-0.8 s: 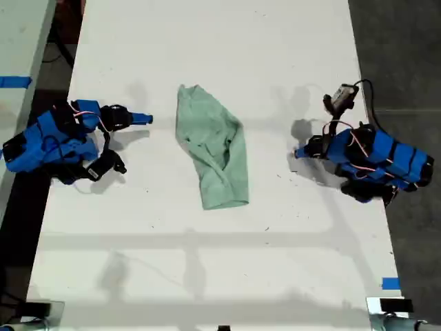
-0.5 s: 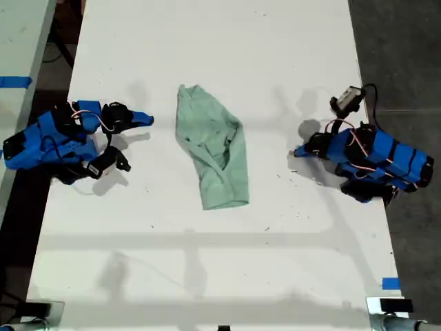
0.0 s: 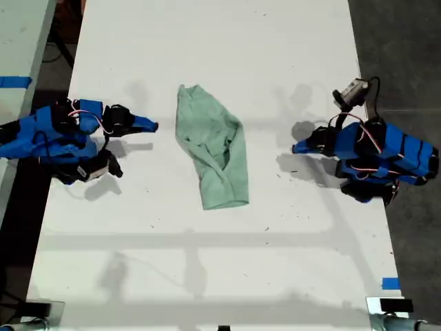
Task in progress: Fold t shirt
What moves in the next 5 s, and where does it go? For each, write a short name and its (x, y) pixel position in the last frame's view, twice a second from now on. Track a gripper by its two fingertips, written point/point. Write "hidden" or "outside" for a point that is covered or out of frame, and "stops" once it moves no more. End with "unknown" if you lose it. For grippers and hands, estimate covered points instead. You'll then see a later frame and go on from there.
green t-shirt: (214, 147) (214, 147) (214, 147) (214, 148) (215, 147) (218, 143) (220, 140) stops
robot's left gripper: (157, 125)/(157, 125) (198, 178)/(206, 177) (213, 205)/(219, 205) (215, 209)/(216, 209) (211, 211)/(212, 211) (195, 215)/(196, 215) (201, 128)/(201, 128) (177, 66)/(187, 60) (146, 87)/(146, 87) (155, 130)/(155, 129) (153, 135)/(155, 133)
robot's right gripper: (295, 149)/(295, 148) (259, 170)/(245, 168) (245, 184)/(233, 183) (246, 191)/(235, 192) (244, 196)/(242, 197) (231, 219)/(229, 220) (234, 133)/(232, 133) (278, 83)/(258, 76) (312, 124)/(311, 124) (298, 162)/(297, 162) (297, 166)/(294, 166)

